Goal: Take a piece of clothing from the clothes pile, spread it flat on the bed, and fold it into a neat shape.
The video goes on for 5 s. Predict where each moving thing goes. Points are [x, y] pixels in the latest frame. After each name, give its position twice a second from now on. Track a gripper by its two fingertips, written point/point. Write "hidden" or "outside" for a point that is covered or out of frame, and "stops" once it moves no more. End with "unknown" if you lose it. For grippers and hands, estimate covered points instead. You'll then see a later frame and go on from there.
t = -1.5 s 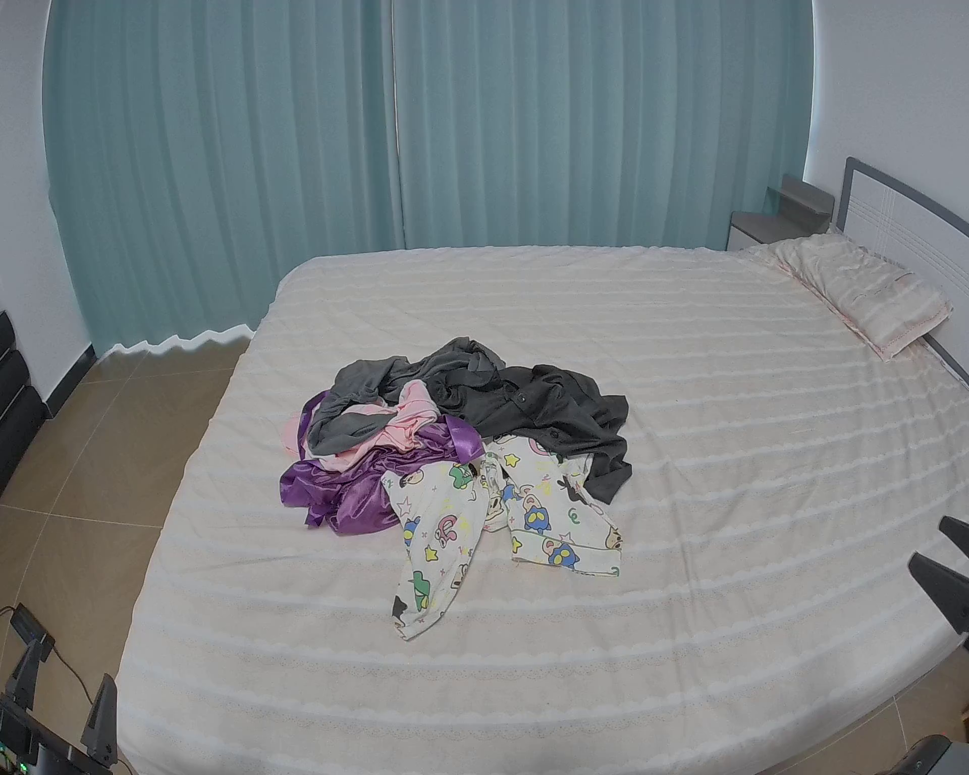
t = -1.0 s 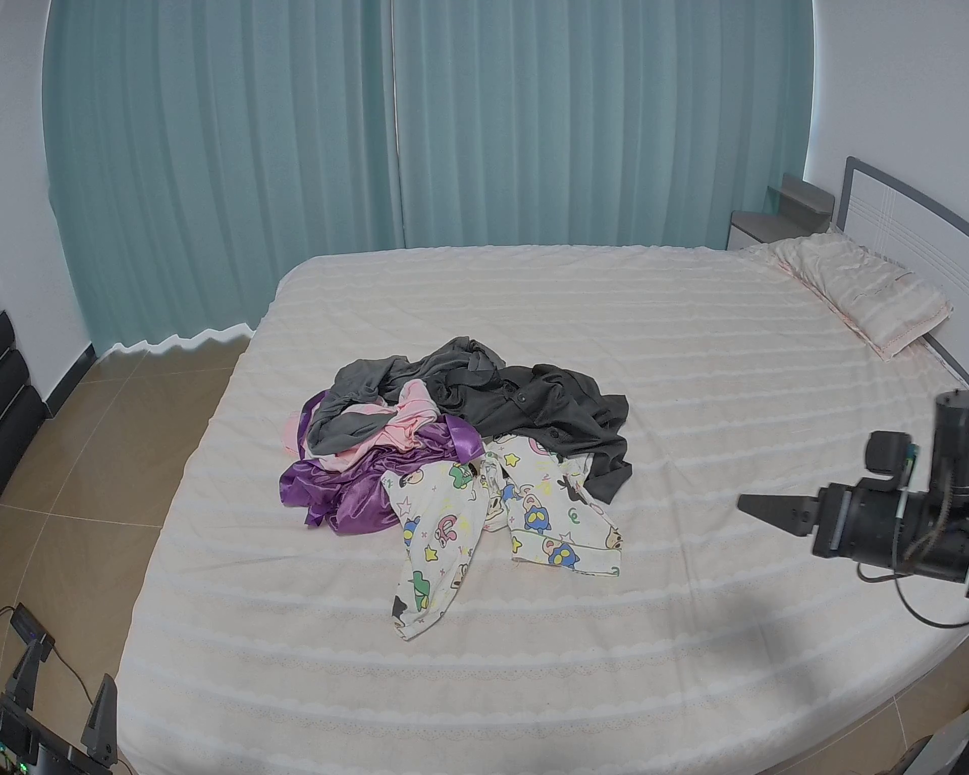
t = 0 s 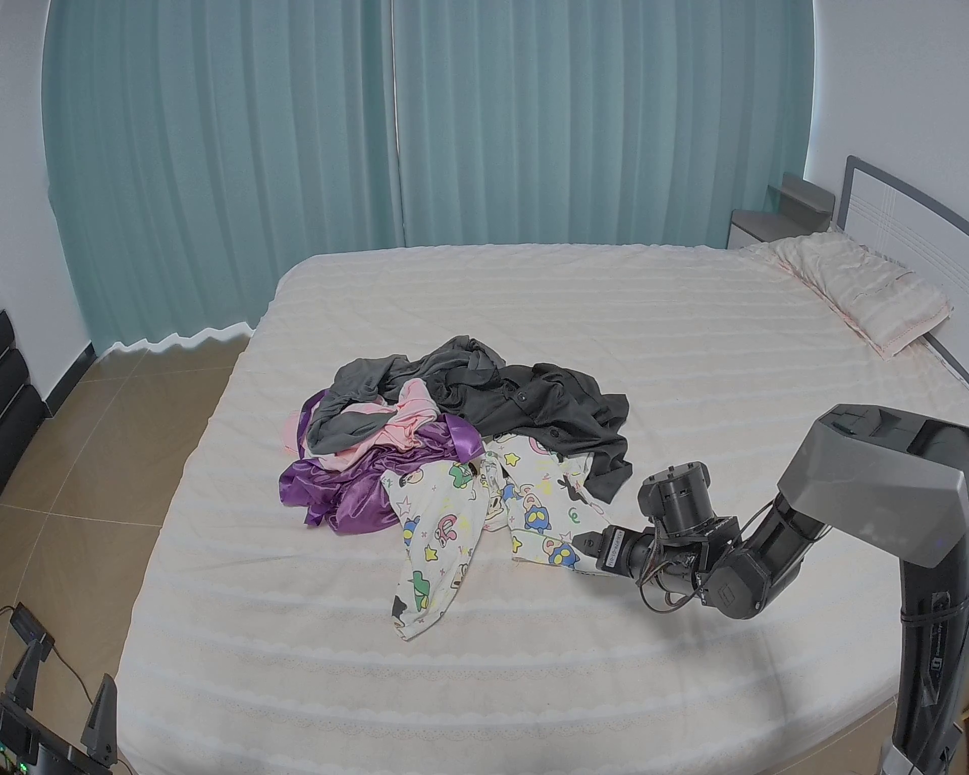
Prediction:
white cartoon-print pajama shirt: [494, 512] [494, 512] [494, 512] [494, 512] [496, 513] [503, 517] [514, 524] [525, 531] stops
robot's right gripper: [578, 540]/[640, 558] [564, 556]/[628, 566] [548, 549]/[614, 557] [565, 555]/[632, 561] [593, 564]/[596, 564] [625, 597]/[629, 597] [676, 670]/[681, 669] [609, 655]/[679, 636] [592, 637]/[660, 623] [614, 626]/[617, 625] [621, 627]/[625, 627]

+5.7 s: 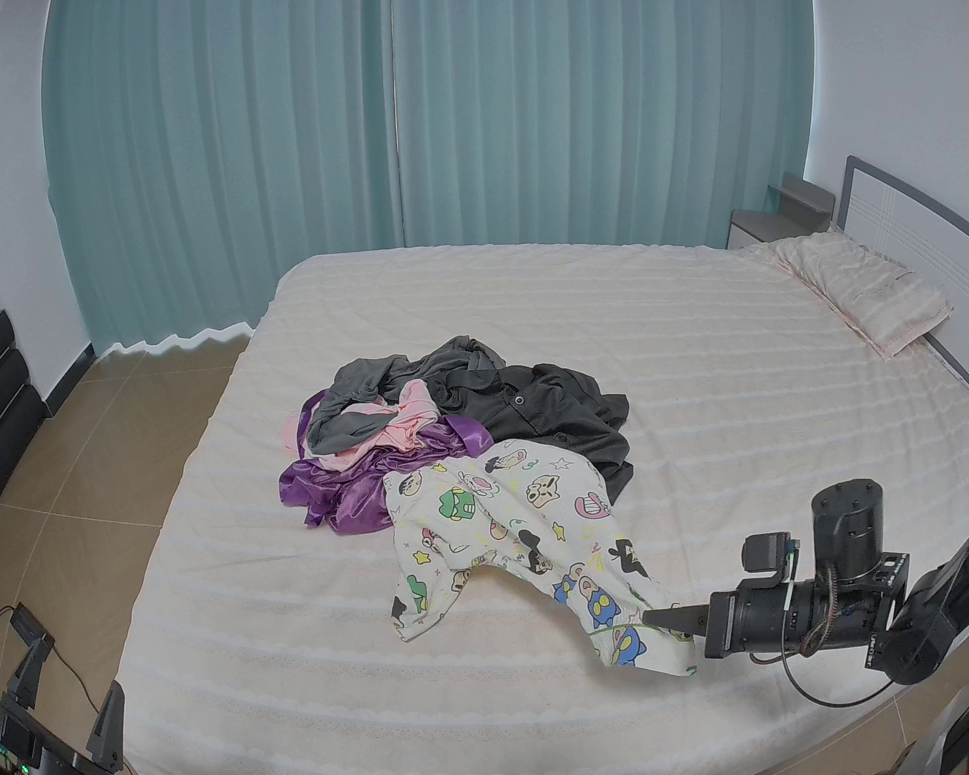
white cartoon-print pajama shirt: [527, 539] [538, 539] [551, 536] [572, 533] [584, 522] [589, 510] [590, 511] [581, 532] [564, 499] [555, 529] [548, 580]
robot's left gripper: [45, 643]/[116, 683] [68, 603]/[139, 669] [188, 561]/[258, 623] [337, 544]/[415, 583] [425, 590]/[505, 615] [436, 579]/[514, 598] [411, 581]/[478, 592] [417, 552]/[420, 552] [377, 418]/[380, 416] [372, 393]/[375, 391] [407, 491]/[411, 489]
robot's right gripper: [646, 615]/[648, 615] [662, 576]/[664, 576] [681, 523]/[682, 523] [699, 433]/[699, 434] [704, 356]/[704, 358] [705, 341]/[705, 343] [708, 333]/[707, 335] [706, 387]/[707, 389] [701, 333]/[702, 335] [686, 365]/[687, 368] [648, 481]/[649, 483]

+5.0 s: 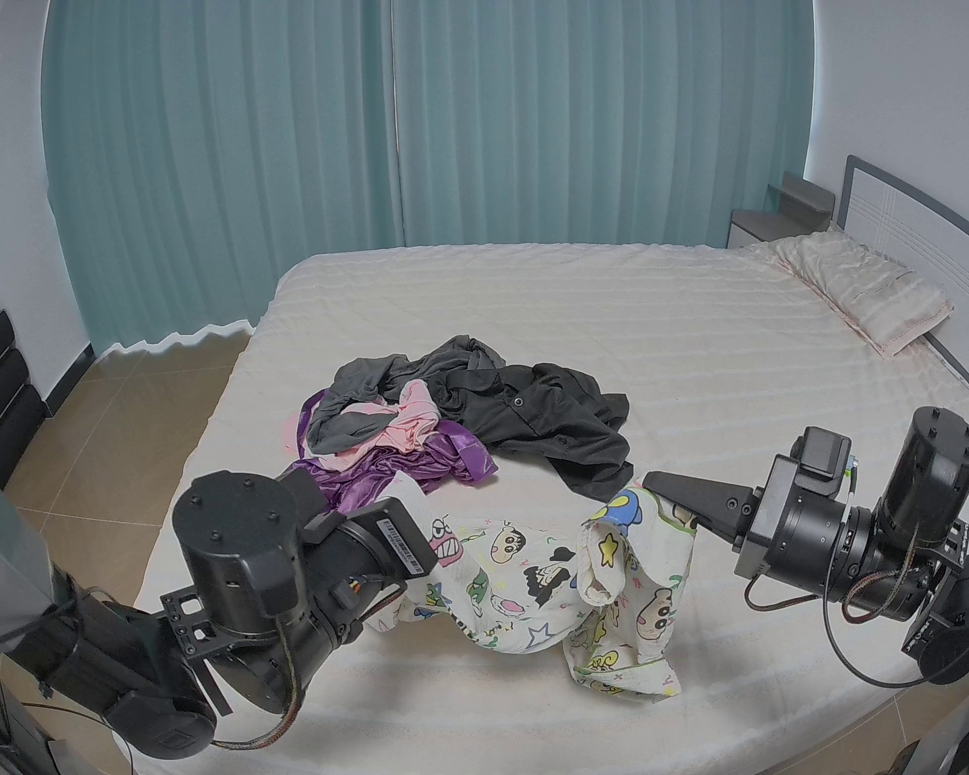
white cartoon-print pajama shirt: [548, 580] [548, 568] [546, 554] [538, 552] [536, 550] [533, 555] [530, 561] [529, 565] [529, 566] [529, 563] [543, 575]
robot's left gripper: [407, 491]/[411, 489] [413, 502]/[417, 501] [417, 494]/[421, 493] [419, 492]/[423, 490] [425, 490]/[429, 489] [425, 489]/[429, 487] [425, 486]/[429, 484] [425, 485]/[429, 484] [423, 482]/[427, 480] [418, 478]/[422, 476] [402, 456]/[406, 454]
robot's right gripper: [648, 481]/[649, 483] [659, 480]/[659, 482] [664, 474]/[664, 476] [668, 468]/[668, 470] [672, 458]/[673, 461] [674, 456]/[674, 458] [673, 456]/[674, 458] [672, 457]/[673, 459] [677, 449]/[678, 452] [685, 441]/[686, 444] [703, 435]/[704, 437]

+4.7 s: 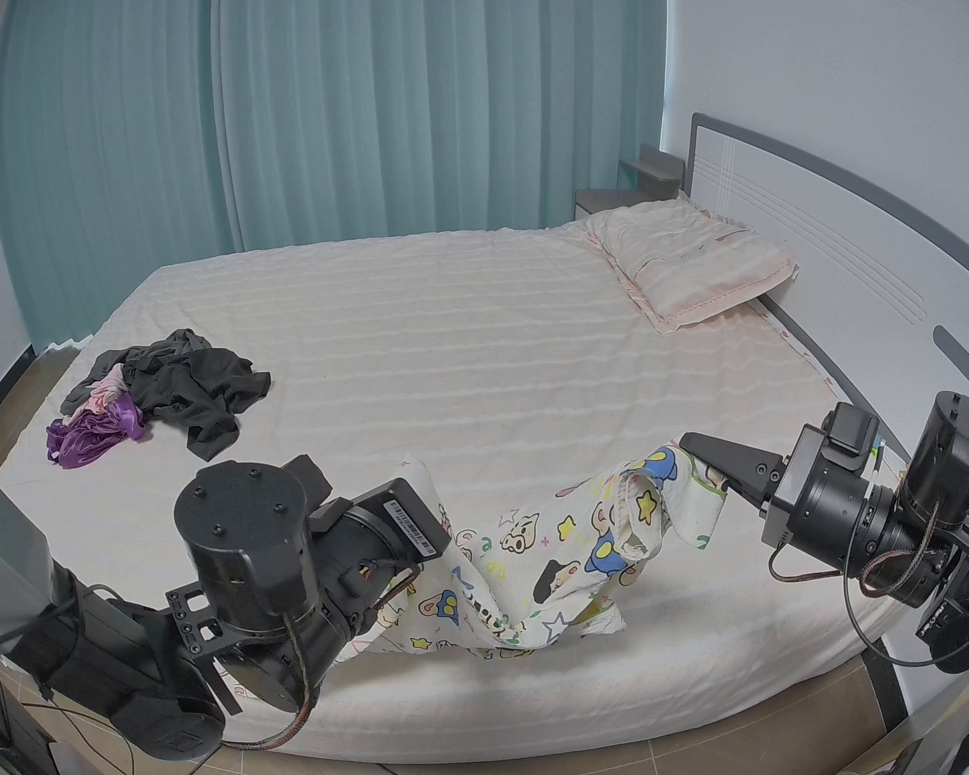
white cartoon-print pajama shirt: [528, 562] [553, 584] [578, 606] [582, 624] [572, 602] [561, 556] [552, 528] [547, 528] [547, 533] [538, 534] [533, 534]
robot's left gripper: [414, 472]/[418, 470] [390, 449]/[394, 447] [315, 455]/[319, 453] [186, 405]/[188, 402] [220, 467]/[223, 466] [278, 434]/[281, 432] [312, 407]/[316, 405] [322, 394]/[325, 392] [321, 392]/[324, 390] [331, 403]/[335, 401] [322, 388]/[325, 386]
robot's right gripper: [686, 441]/[687, 443] [715, 444]/[715, 446] [826, 465]/[823, 465] [929, 378]/[924, 379] [813, 338]/[812, 340] [761, 281]/[761, 283] [748, 271]/[749, 274] [738, 252]/[738, 255] [733, 255]/[734, 258] [730, 267]/[731, 269] [720, 278]/[721, 280]

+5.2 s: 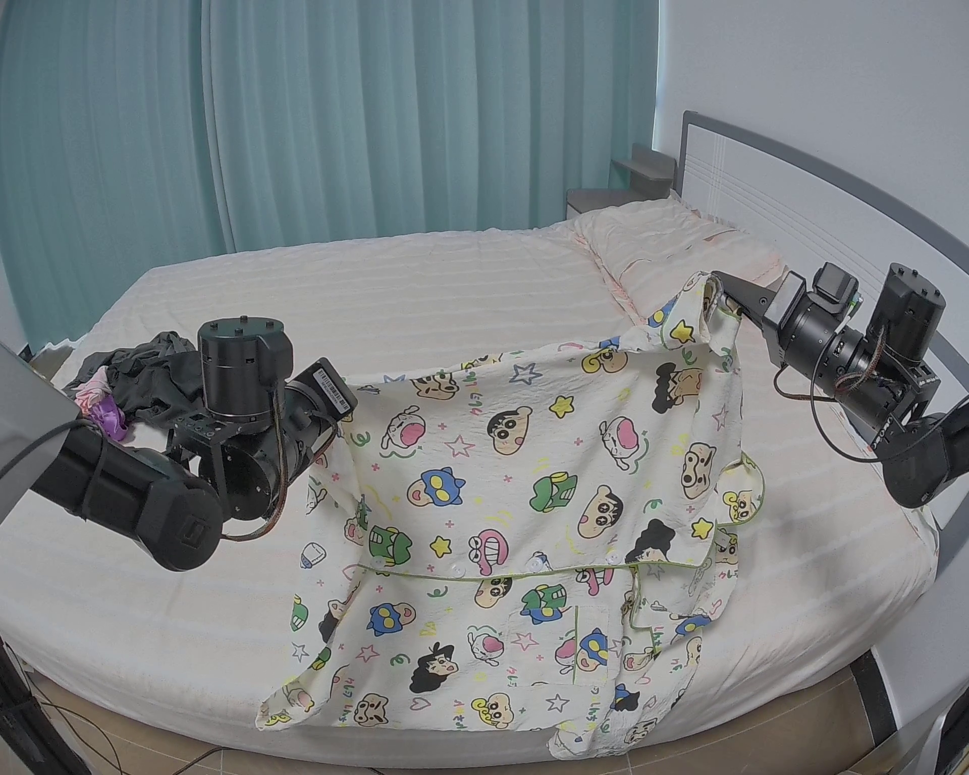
white cartoon-print pajama shirt: [531, 534] [520, 543] [513, 555] [506, 572] [502, 586] stops
robot's left gripper: [319, 389]/[322, 387] [311, 372]/[314, 370] [335, 407]/[338, 405] [342, 443]/[345, 442] [329, 472]/[361, 451] [285, 463]/[332, 426] [263, 452]/[309, 411] [261, 437]/[306, 386] [261, 451]/[305, 392] [283, 492]/[328, 425] [296, 513]/[342, 444]
robot's right gripper: [713, 278]/[714, 280] [703, 285]/[704, 287] [679, 324]/[680, 326] [653, 363]/[655, 365] [620, 373]/[654, 408] [639, 368]/[674, 412] [648, 344]/[667, 402] [657, 372]/[689, 422] [659, 405]/[697, 449] [702, 484]/[745, 514] [679, 500]/[722, 529]

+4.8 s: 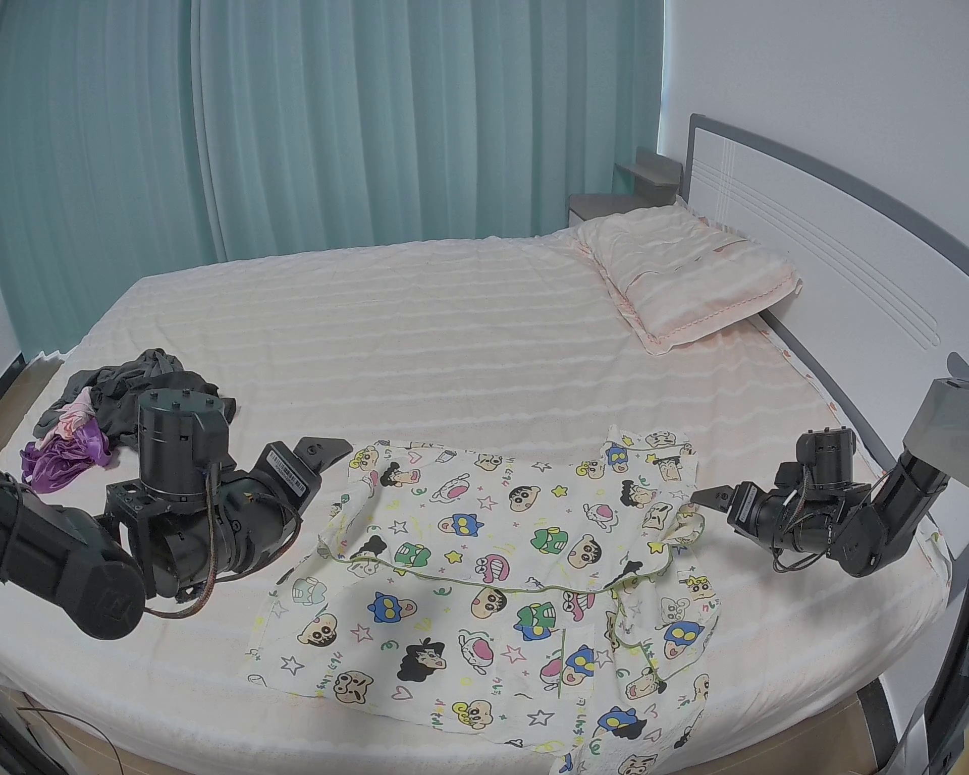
robot's right gripper: [695, 497]/[737, 527] [674, 512]/[710, 534] [698, 529]/[700, 530] [686, 478]/[689, 479] [652, 491]/[663, 495] [659, 461]/[711, 491] [695, 511]/[743, 522] [668, 551]/[714, 555] [677, 557]/[691, 558] [700, 555]/[703, 555] [738, 542]/[740, 542]

